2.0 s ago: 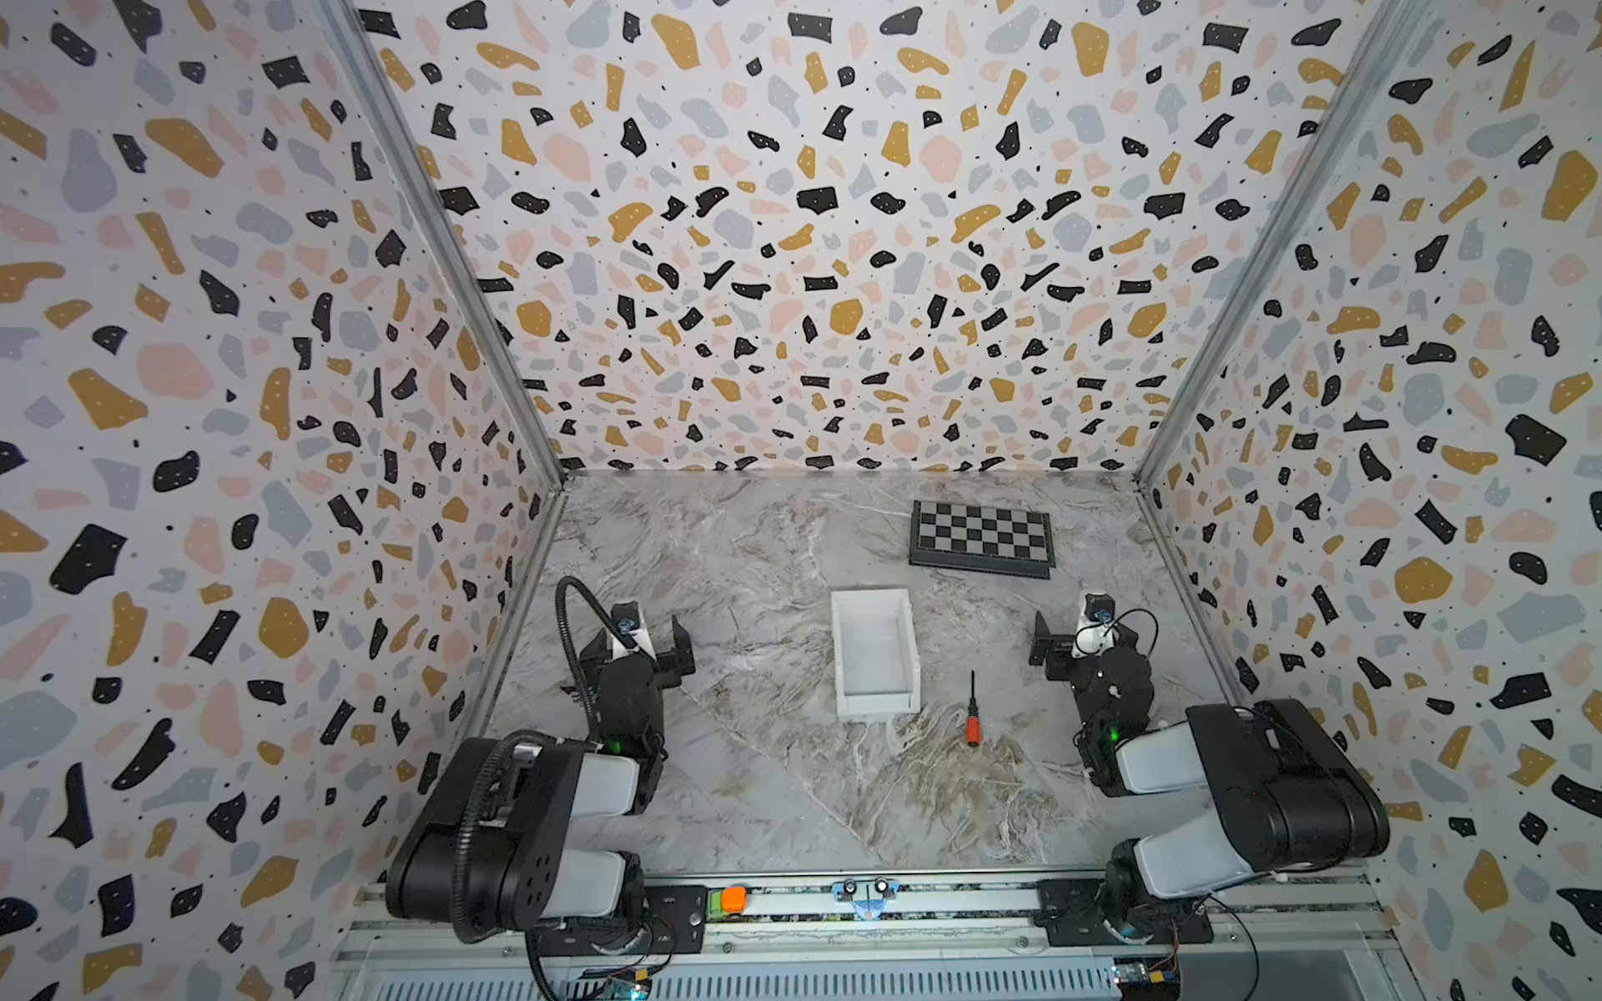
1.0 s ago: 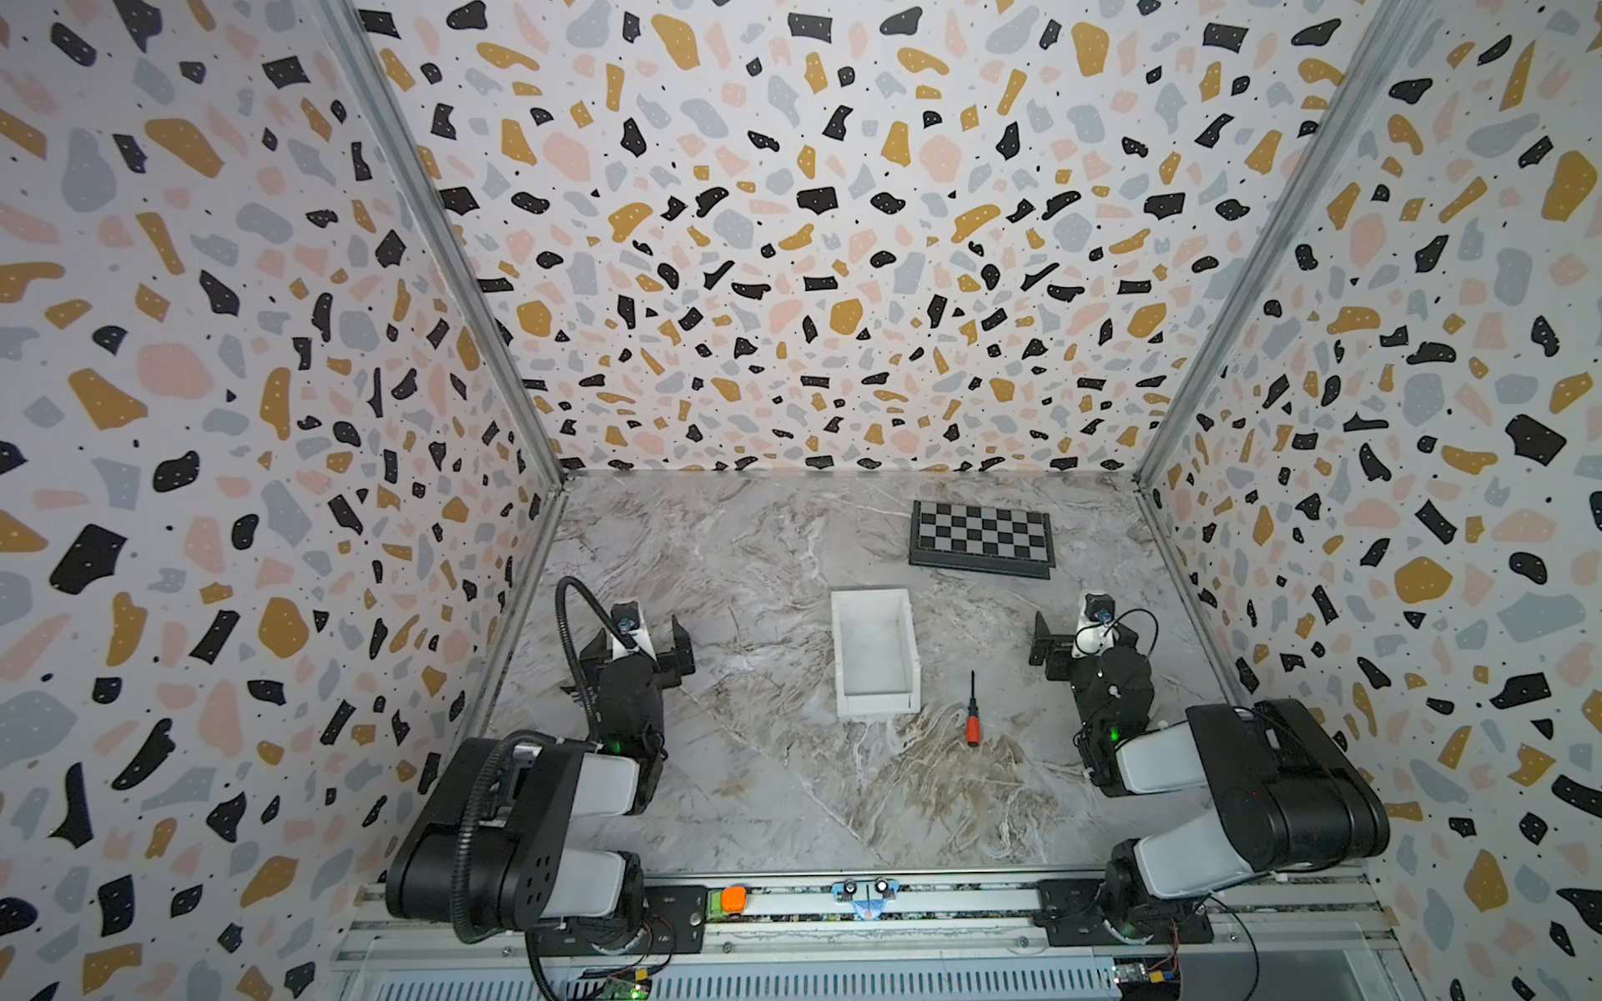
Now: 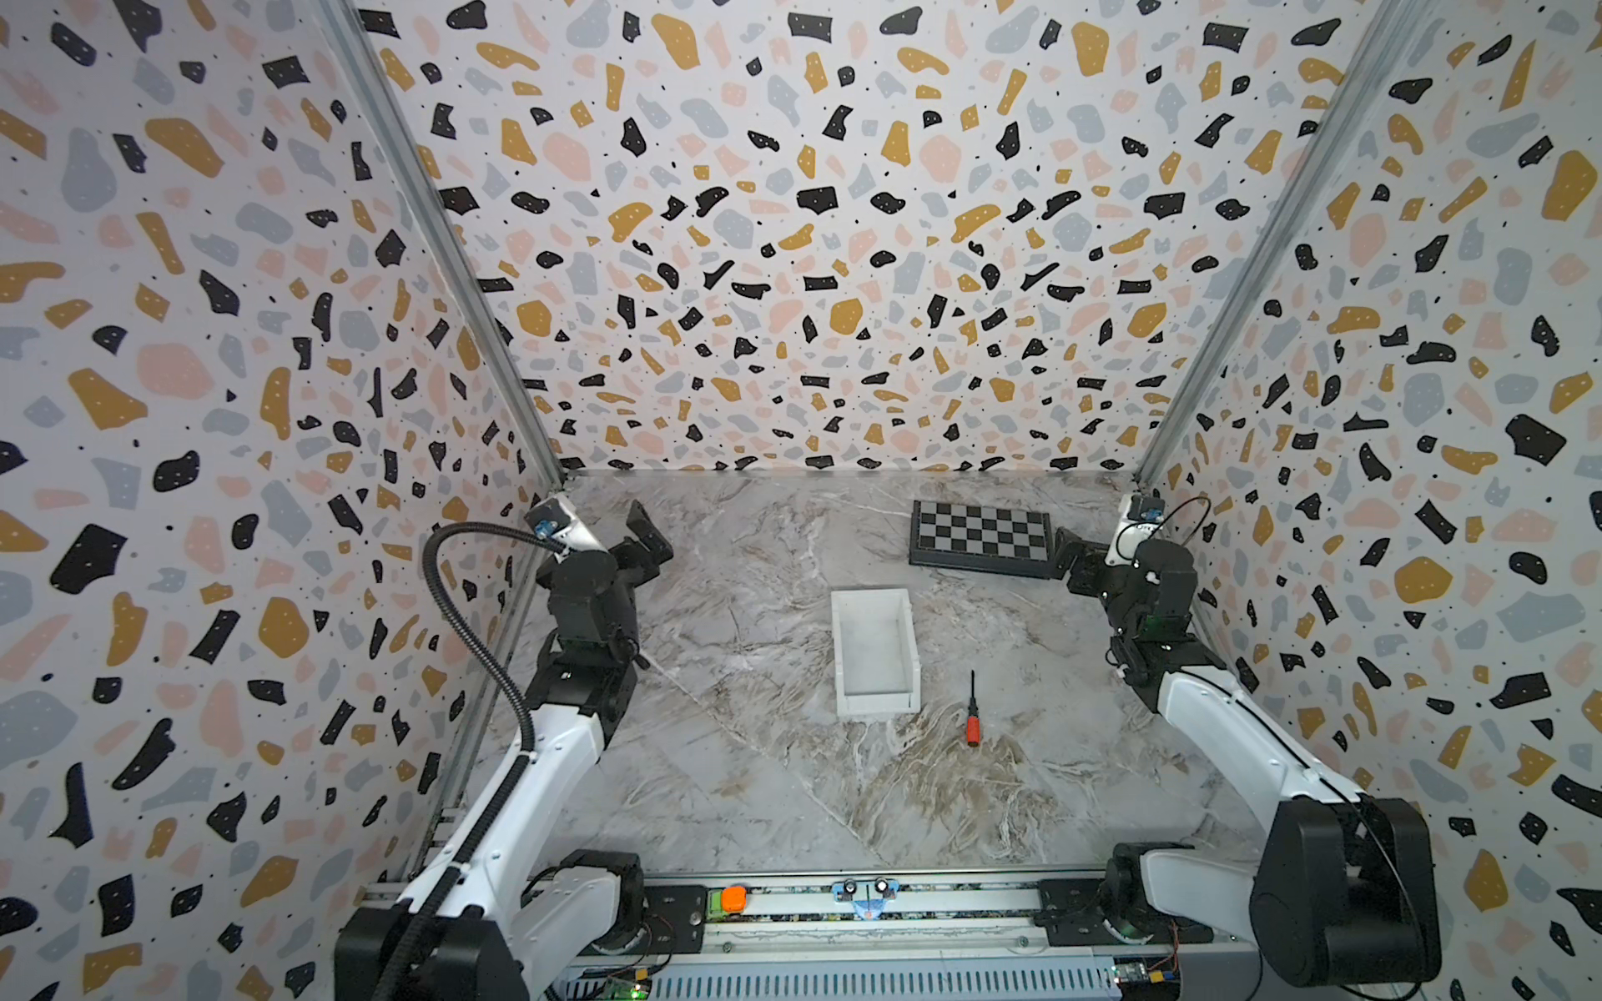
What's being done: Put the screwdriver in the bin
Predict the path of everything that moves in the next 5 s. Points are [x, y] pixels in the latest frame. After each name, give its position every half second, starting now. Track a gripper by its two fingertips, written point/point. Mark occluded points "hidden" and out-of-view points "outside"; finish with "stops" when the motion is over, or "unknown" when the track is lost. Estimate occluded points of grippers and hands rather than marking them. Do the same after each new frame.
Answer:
robot's left gripper: [575, 539]/[640, 506] [729, 492]/[790, 493] [737, 519]/[797, 522] [734, 518]/[795, 519] [727, 513]/[789, 514] [723, 512]/[785, 513] [720, 511]/[784, 512] [717, 511]/[781, 512] [704, 512]/[769, 512] stops
robot's right gripper: [1057, 531]/[1120, 543] [982, 614]/[1039, 617] [950, 699]/[1001, 700] [959, 716]/[995, 719] [966, 726]/[989, 728] [966, 722]/[977, 723] [967, 710]/[977, 710] [941, 638]/[952, 638] [878, 642]/[888, 640] [867, 665]/[876, 663] [865, 673]/[877, 670]

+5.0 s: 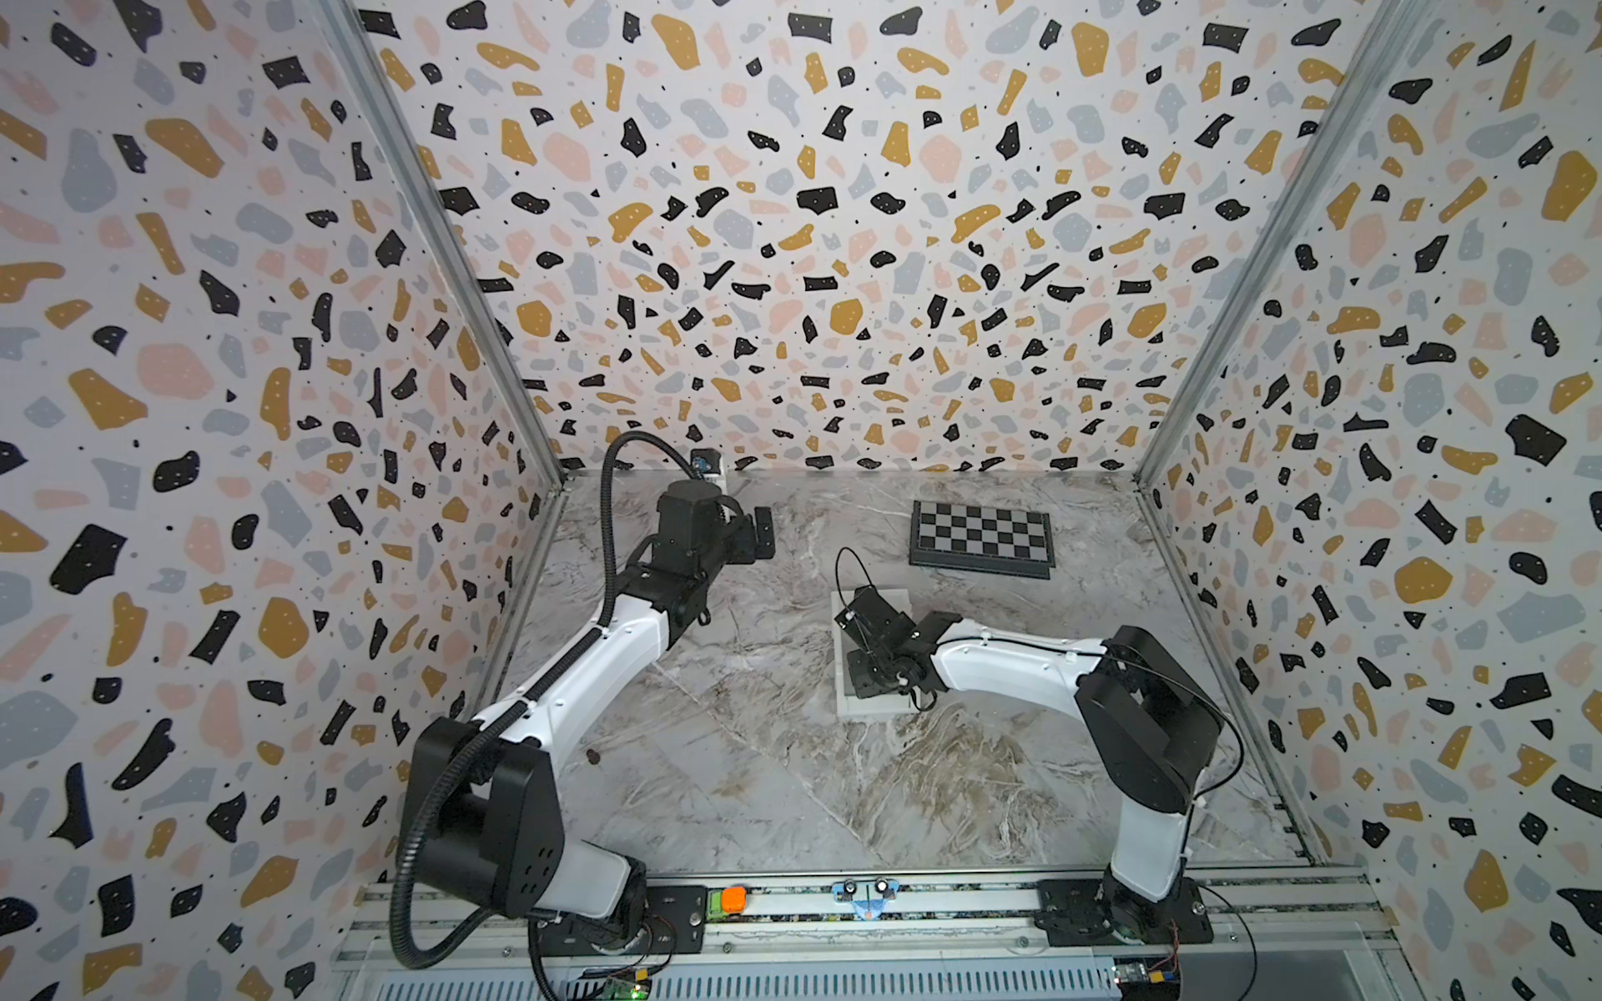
robot's left gripper: [703, 513]/[768, 513] [701, 514]/[766, 514] [687, 524]/[753, 522] [681, 509]/[749, 507] [636, 539]/[709, 531] [561, 575]/[636, 554] [575, 613]/[646, 596] [602, 618]/[670, 610] stops
robot's right gripper: [865, 673]/[876, 670] [860, 669]/[878, 664] [861, 626]/[881, 621] [896, 572]/[919, 566] [983, 545]/[1026, 537] [1038, 545]/[1104, 541] [1026, 564]/[1088, 560] [1035, 601]/[1100, 596] [1043, 601]/[1108, 600] [1033, 632]/[1096, 630] [1034, 614]/[1095, 611]

